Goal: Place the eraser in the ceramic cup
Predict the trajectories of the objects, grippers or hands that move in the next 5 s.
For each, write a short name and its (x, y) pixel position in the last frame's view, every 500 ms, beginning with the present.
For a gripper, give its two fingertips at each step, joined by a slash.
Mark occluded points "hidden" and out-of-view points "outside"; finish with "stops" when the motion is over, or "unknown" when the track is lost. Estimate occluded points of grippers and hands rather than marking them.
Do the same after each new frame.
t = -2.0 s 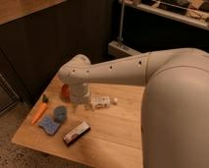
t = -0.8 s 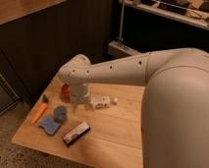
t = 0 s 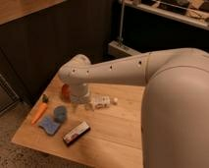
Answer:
robot's right gripper: (73, 110)/(94, 108) (73, 110)/(94, 108) (73, 110)/(94, 108) (73, 110)/(93, 108) (68, 112)/(88, 104) (72, 119)/(88, 104) (72, 120)/(86, 105) (67, 132)/(75, 112) (65, 142)/(67, 120) (62, 142)/(55, 121) (69, 148)/(57, 129)

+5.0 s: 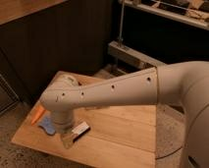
robot's right gripper: (69, 148)/(57, 129) (72, 146)/(61, 128) (72, 143)/(61, 127) (74, 139)/(62, 125) (77, 136)/(65, 123) (78, 140)/(66, 127) (77, 144)/(65, 131) (73, 142)/(61, 129) (73, 142)/(61, 130) (73, 144)/(61, 131) (72, 144)/(62, 133)

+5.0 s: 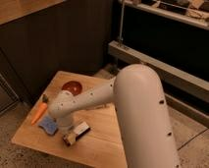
black and white eraser: (76, 134) (76, 134) (76, 133) (75, 133) (73, 132) (71, 129) (69, 127) (64, 122) (58, 117) (52, 114) (48, 111)
robot's right gripper: (72, 144)/(62, 133) (72, 144)/(62, 133) (71, 143)/(62, 132) (69, 141)/(64, 134) (66, 139)/(61, 133) (62, 136)/(57, 128) (60, 132)/(55, 125) (55, 127)/(51, 119) (46, 122)/(41, 115) (41, 117)/(36, 110) (38, 116)/(34, 108)

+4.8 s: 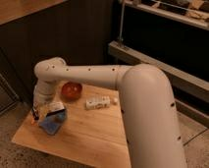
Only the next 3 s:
robot's right gripper: (39, 116)/(35, 108) (38, 116)/(34, 107) (39, 114)/(35, 106) (41, 114)/(37, 106) (41, 115)/(37, 107) (41, 115)/(37, 106) (41, 113)/(37, 104)

